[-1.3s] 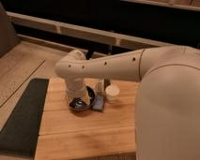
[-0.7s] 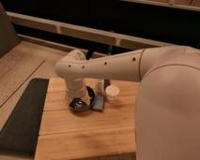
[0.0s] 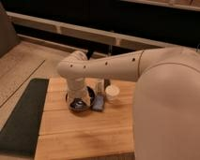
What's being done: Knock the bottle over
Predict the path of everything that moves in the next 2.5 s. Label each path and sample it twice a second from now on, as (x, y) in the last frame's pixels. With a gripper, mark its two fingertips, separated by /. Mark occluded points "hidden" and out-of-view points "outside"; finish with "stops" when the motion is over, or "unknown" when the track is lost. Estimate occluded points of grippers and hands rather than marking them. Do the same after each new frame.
robot's right gripper: (70, 105)/(89, 104) (77, 103)/(95, 102) (82, 99)/(99, 97) (82, 98)/(99, 96) (84, 92)/(100, 91) (85, 92)/(101, 89)

